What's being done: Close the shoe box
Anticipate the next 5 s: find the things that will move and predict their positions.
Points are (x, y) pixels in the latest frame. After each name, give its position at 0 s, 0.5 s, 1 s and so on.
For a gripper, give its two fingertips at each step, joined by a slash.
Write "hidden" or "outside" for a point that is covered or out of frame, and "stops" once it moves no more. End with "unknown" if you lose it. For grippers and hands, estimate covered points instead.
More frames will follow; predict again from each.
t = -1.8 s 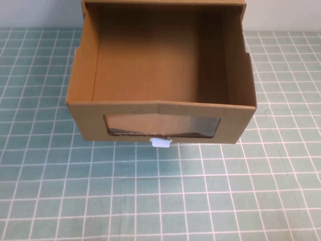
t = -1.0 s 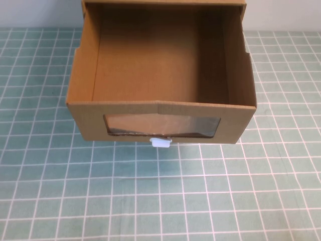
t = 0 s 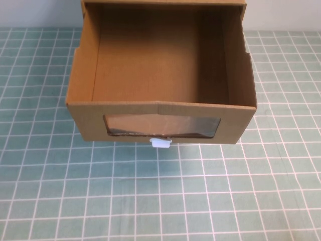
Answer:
brown cardboard shoe box drawer: (161, 75) (161, 75) (161, 75) (161, 75) (161, 75) (161, 75) (161, 75) (161, 75) (161, 75) (162, 67) (162, 56)
right gripper: outside outside outside outside outside outside (290, 160)/(291, 169) (207, 159)/(208, 169) (159, 125)/(159, 137) (160, 100)/(160, 108) (157, 67)/(157, 75)

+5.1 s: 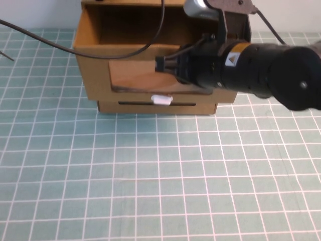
brown cardboard shoe box drawer: (161, 54) (162, 46) (162, 41) (162, 36) stops
left gripper: outside (123, 0)/(123, 3) (123, 0)/(123, 2) outside outside (33, 81)/(34, 90) outside outside outside outside outside
right gripper: (156, 60)/(156, 68) (162, 32)/(162, 40) (164, 24)/(164, 32) (184, 21)/(184, 30) (261, 22)/(262, 32) outside outside outside (313, 230)/(307, 237) outside outside

